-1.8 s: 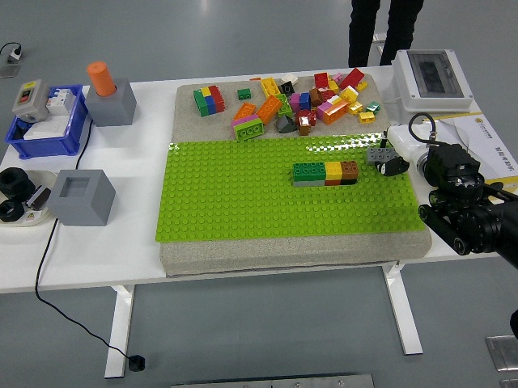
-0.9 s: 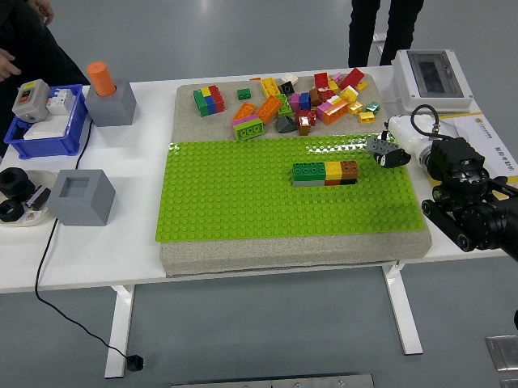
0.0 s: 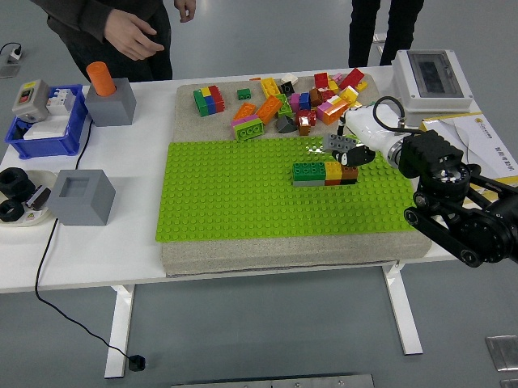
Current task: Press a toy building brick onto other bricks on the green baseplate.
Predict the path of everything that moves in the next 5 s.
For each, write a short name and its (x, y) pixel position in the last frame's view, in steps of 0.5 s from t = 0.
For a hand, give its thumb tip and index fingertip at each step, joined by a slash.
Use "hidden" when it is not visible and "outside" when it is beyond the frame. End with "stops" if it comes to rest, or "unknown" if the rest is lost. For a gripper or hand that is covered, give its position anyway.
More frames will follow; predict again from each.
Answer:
gray toy brick: (339, 145) (308, 159) (309, 163) (311, 164) stops
small pink brick: (251, 120) (251, 120) (211, 51) (198, 19) (213, 19) (220, 21) (215, 17) (235, 27) hidden hidden hidden
lime brick with pink top: (248, 129) (248, 129) (203, 55) (179, 14) (182, 69) (193, 117) (197, 121) stops
orange toy brick: (244, 114) (244, 114) (228, 117) (222, 118) stops
right robot hand: (334, 154)/(339, 135) (303, 169)/(307, 150) (304, 172)/(309, 154) (305, 173)/(311, 155) (306, 173)/(313, 155) (308, 172)/(312, 154) (306, 172)/(309, 152) (301, 174)/(303, 141) (304, 185)/(309, 151) (305, 188)/(314, 158) (305, 188)/(314, 158)
human hand on the left: (156, 32)/(163, 48) (248, 113)/(256, 120) (204, 39)/(204, 54) (176, 6)/(185, 22) (185, 63)/(185, 78) (195, 106)/(185, 124) (193, 105)/(185, 124) (188, 92)/(182, 114) (158, 52)/(156, 65) (138, 27)/(139, 33) (89, 11)/(88, 17)
human hand on the right: (181, 11)/(184, 21) (207, 11)/(210, 15) (194, 13)/(202, 28) (195, 10)/(197, 31) (212, 15)/(209, 30) (221, 18)/(218, 32) (219, 13)/(215, 28) (233, 19)/(238, 35) (346, 110)/(356, 116) (333, 104)/(344, 102) (203, 65)/(212, 60)

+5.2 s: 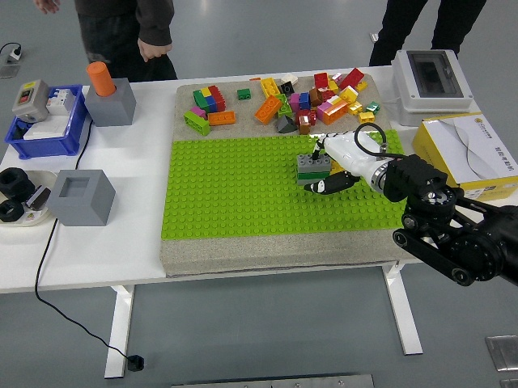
right robot hand: (304, 188)/(314, 158) (304, 188)/(313, 159) (303, 189)/(313, 160) (307, 174)/(317, 148) (336, 161)/(343, 135) (380, 168)/(380, 144) (398, 172)/(395, 149) (396, 173)/(391, 149) (394, 172)/(393, 149) (388, 176)/(395, 152) (385, 178)/(395, 155)

